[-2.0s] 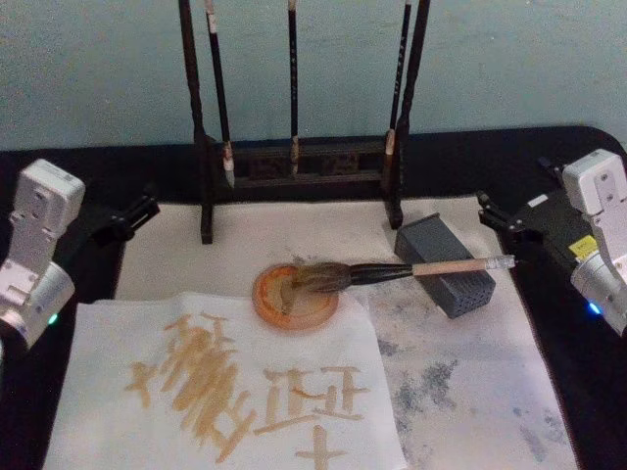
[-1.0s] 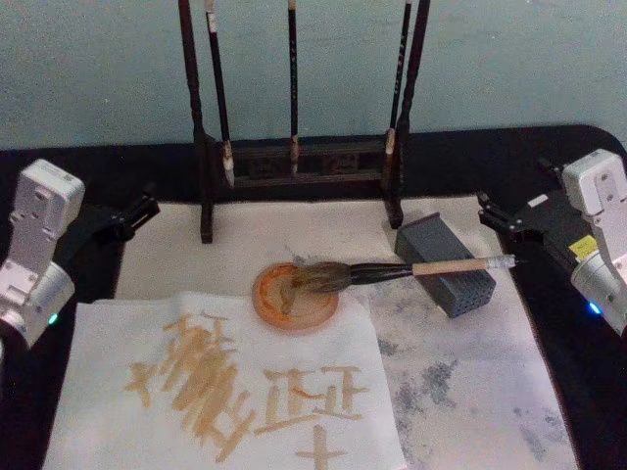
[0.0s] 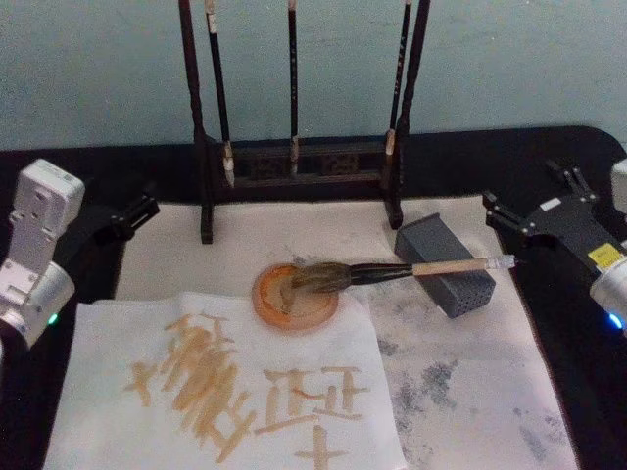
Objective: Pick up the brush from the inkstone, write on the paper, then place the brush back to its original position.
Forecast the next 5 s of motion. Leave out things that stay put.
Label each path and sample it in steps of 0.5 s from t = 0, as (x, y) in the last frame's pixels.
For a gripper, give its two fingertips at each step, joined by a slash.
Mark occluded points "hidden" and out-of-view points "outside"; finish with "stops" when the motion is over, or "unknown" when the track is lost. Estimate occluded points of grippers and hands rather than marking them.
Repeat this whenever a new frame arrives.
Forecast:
robot's right gripper: (489, 200)/(547, 171) (493, 222)/(547, 203) (498, 242)/(541, 238) (525, 237)/(565, 241) (535, 241)/(564, 255) (529, 247)/(555, 266) (517, 247)/(540, 268) (498, 246)/(520, 268) (490, 249)/(509, 271) (484, 250)/(502, 273) (482, 249)/(500, 272)

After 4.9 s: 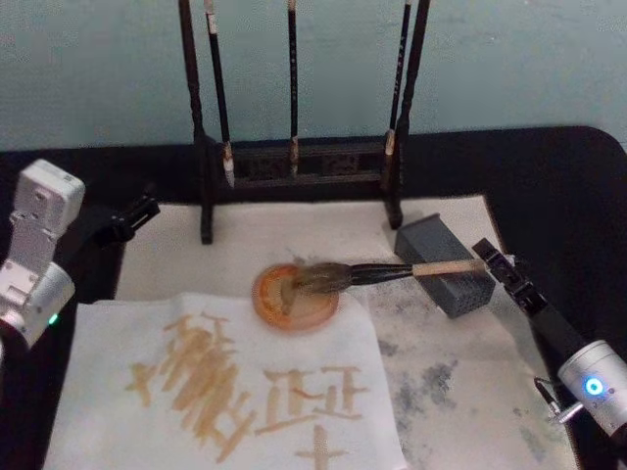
large calligraphy brush: (402, 271) (402, 271) (402, 271) (404, 270) (405, 265) (398, 242) (386, 226) (345, 245) (306, 277) (296, 303) (313, 314)
robot's right gripper: (482, 250)/(500, 272) (484, 251)/(498, 268) (490, 258)/(495, 264) (490, 259)/(495, 264) (499, 251)/(502, 255) (502, 217)/(504, 221) (466, 181)/(471, 182) (413, 183)/(421, 178) (345, 223)/(352, 214) (332, 246)/(339, 238) (360, 257)/(367, 249)

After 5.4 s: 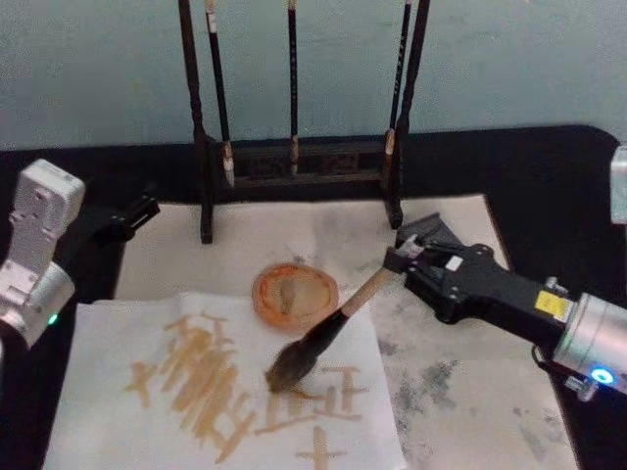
large calligraphy brush: (341, 314) (349, 298) (289, 313) (276, 326) (310, 325) (326, 308) (322, 289) (285, 312) (309, 326) (350, 320) (370, 267)
robot's right gripper: (393, 258)/(399, 250) (403, 244)/(410, 236) (329, 250)/(336, 241) (314, 268)/(320, 259) (360, 269)/(366, 261) (412, 260)/(419, 252) (399, 232)/(406, 223) (334, 257)/(341, 247) (357, 270)/(364, 261) (406, 271)/(412, 263) (437, 218)/(443, 211)

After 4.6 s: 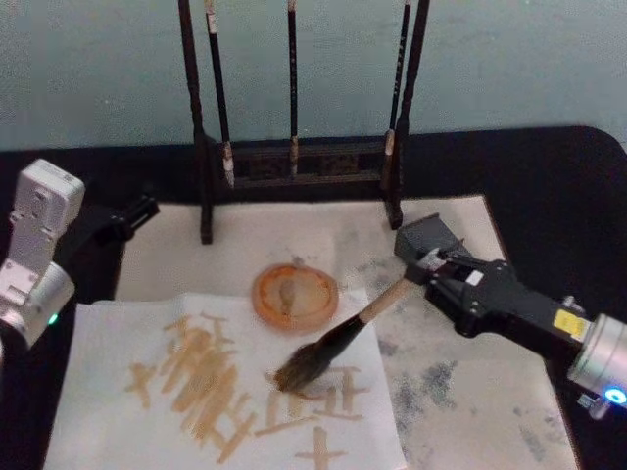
large calligraphy brush: (359, 319) (373, 254) (372, 219) (371, 226) (372, 232) (377, 235) (382, 235) (378, 236) (382, 225) (375, 223) (370, 224)
robot's right gripper: (415, 269)/(422, 261) (439, 200)/(445, 194) (440, 159)/(445, 157) (437, 163)/(442, 162) (435, 176)/(439, 176) (448, 180)/(452, 181) (453, 184)/(457, 185) (448, 185)/(452, 186) (450, 170)/(454, 171) (446, 171)/(449, 172) (439, 171)/(442, 173)

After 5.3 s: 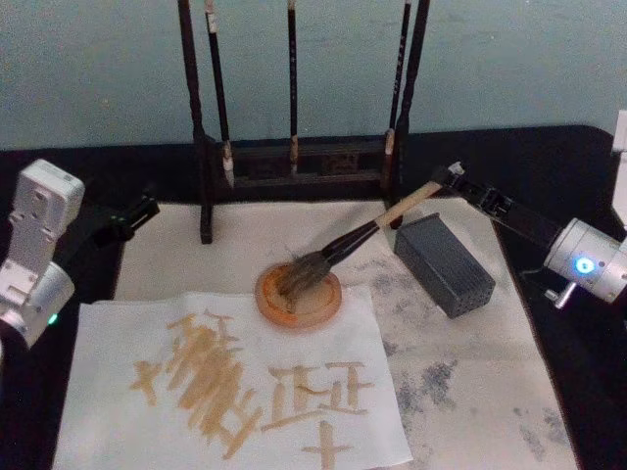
large calligraphy brush: (368, 229) (372, 234) (376, 237) (376, 238) (383, 239) (386, 244) (385, 251) stops
robot's right gripper: (439, 177)/(441, 179) (446, 185)/(449, 187) (449, 191)/(453, 194) (449, 191)/(452, 194) (446, 190)/(460, 199) (445, 204)/(469, 217) (447, 224)/(477, 235) (460, 238)/(495, 246) (475, 243)/(519, 240) (481, 247)/(532, 227) (446, 267)/(499, 226)

